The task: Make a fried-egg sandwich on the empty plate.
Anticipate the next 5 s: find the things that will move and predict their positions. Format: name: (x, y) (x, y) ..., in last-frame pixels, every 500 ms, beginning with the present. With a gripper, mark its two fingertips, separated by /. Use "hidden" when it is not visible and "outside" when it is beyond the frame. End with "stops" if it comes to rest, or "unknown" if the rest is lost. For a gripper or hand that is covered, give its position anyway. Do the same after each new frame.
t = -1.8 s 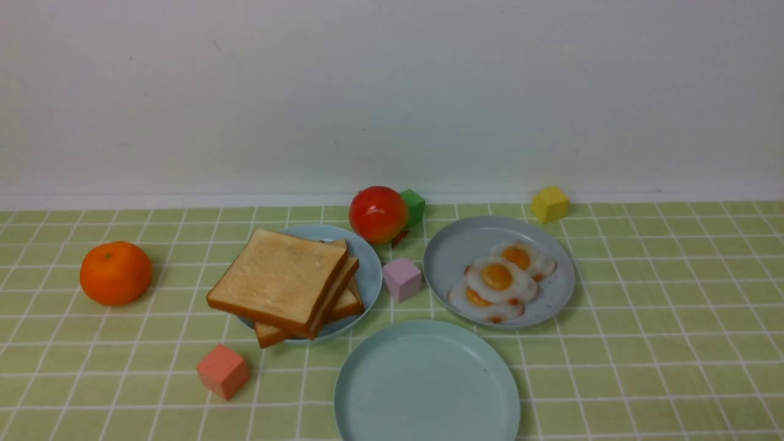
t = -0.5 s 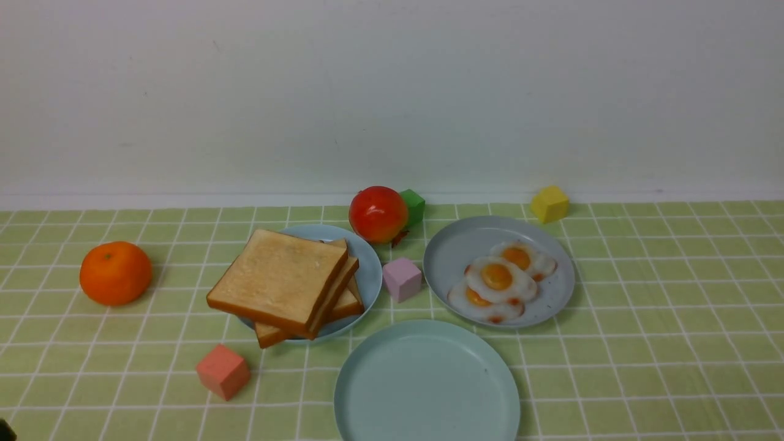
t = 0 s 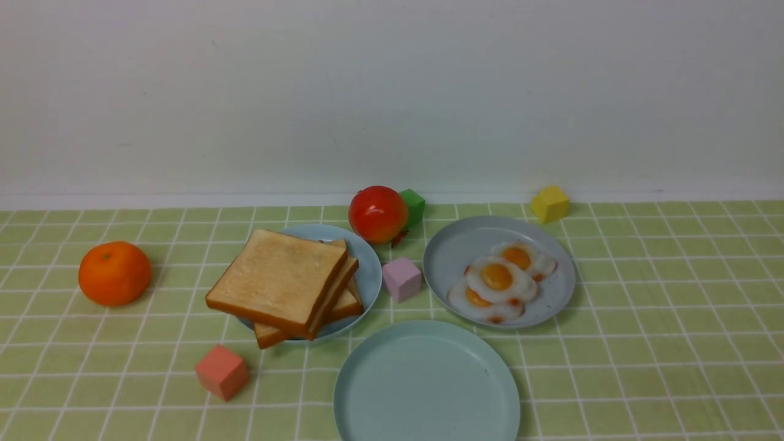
slice of toast: (278, 281) (278, 281) (278, 281) (278, 281) (278, 281) (283, 282) (431, 337) (428, 365) (426, 393) stops
robot's left gripper: outside outside (85, 271)/(111, 252) (216, 257)/(245, 246) (220, 266)/(257, 260) (245, 267)/(247, 267) (380, 318)/(382, 317) (377, 377)/(392, 371) (331, 303)/(390, 288) (403, 317)/(407, 320) (391, 296)/(391, 296)
robot's right gripper: outside outside (771, 219)/outside (678, 313)/(703, 310) (678, 336)/(702, 332) (676, 344)/(700, 340) (677, 344)/(701, 339) (673, 326)/(697, 320) (592, 263)/(633, 270) (536, 258)/(575, 271) (507, 281)/(540, 297)

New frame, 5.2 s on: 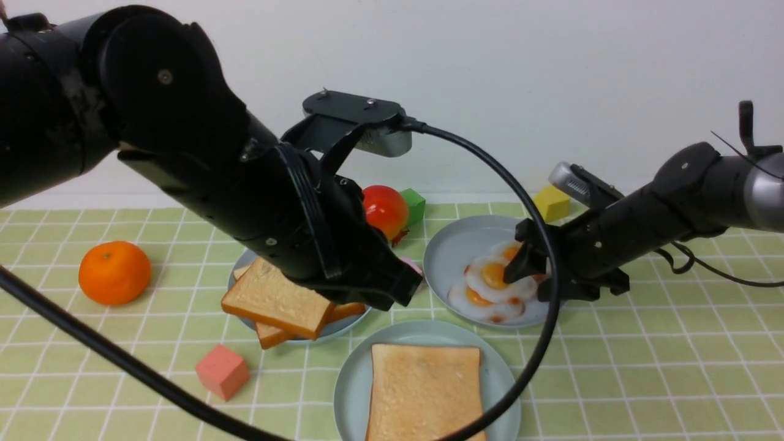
robot's left gripper: (391, 296)/(391, 296) (371, 331)/(371, 331) (241, 357)/(241, 357) (266, 360)/(266, 360) (273, 365)/(274, 365) (271, 365)/(272, 366) (265, 372)/(267, 373) (265, 368)/(269, 369) (290, 373)/(295, 375) (309, 383)/(314, 385) (307, 389)/(313, 391)
robot's right gripper: (506, 277)/(538, 294) (521, 284)/(525, 286) (526, 244)/(526, 244) (510, 278)/(537, 277) (459, 271)/(491, 254) (448, 284)/(476, 270) (455, 292)/(474, 281) (472, 263)/(488, 260) (526, 238)/(558, 255) (504, 269)/(534, 288) (515, 278)/(526, 286)

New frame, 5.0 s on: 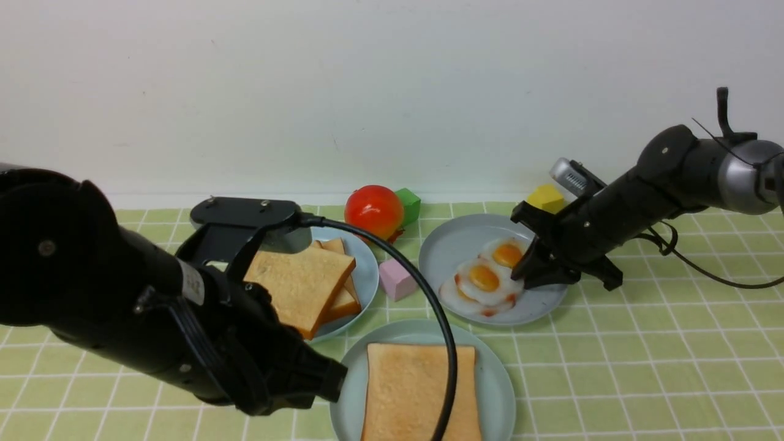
slice of toast: (289, 287) (289, 287) (289, 287) (289, 287) (289, 287) (293, 286) (301, 283) (309, 281) (388, 281) (418, 348) (429, 372)
fried egg: (488, 282) (485, 274) (482, 266) (450, 322) (423, 388) (421, 391) (421, 391) (421, 391) (421, 391) hidden hidden
robot's left gripper: (306, 390)/(312, 392) (287, 394)/(294, 396) (285, 391)/(292, 393) (260, 377)/(268, 380) (253, 363)/(264, 366) (193, 256)/(206, 253) (225, 266)/(258, 263) (250, 292)/(251, 291) (335, 297)/(335, 297) (378, 374)/(380, 373) (365, 417)/(403, 403)
robot's right gripper: (516, 279)/(525, 285) (519, 276)/(525, 280) (516, 255)/(521, 258) (481, 303)/(487, 304) (455, 349)/(473, 351) (498, 245)/(542, 228) (466, 339)/(503, 296) (471, 352)/(507, 307) (479, 375)/(513, 328) (486, 390)/(518, 341) (541, 347)/(550, 339)

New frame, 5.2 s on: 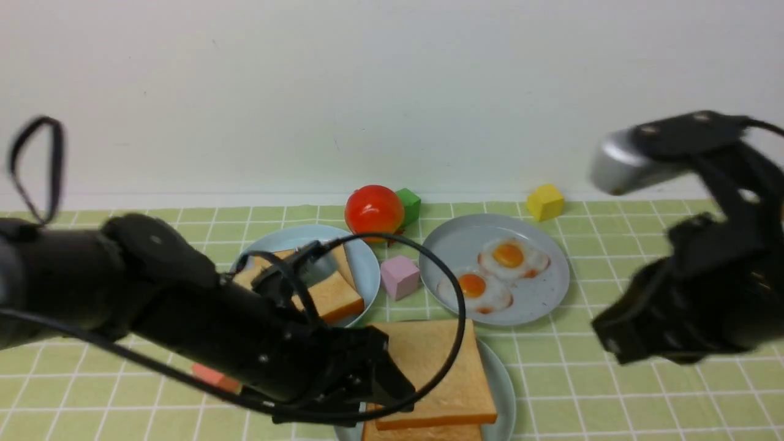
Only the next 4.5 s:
robot's left gripper: (361, 416)/(411, 402) outside outside outside outside outside stops
robot's right gripper: (602, 332)/(602, 332) (728, 378)/(728, 378) (754, 368)/(756, 367) (752, 371)/(754, 368) (751, 372)/(755, 368) (750, 373)/(756, 367) (757, 372)/(764, 365) outside outside outside

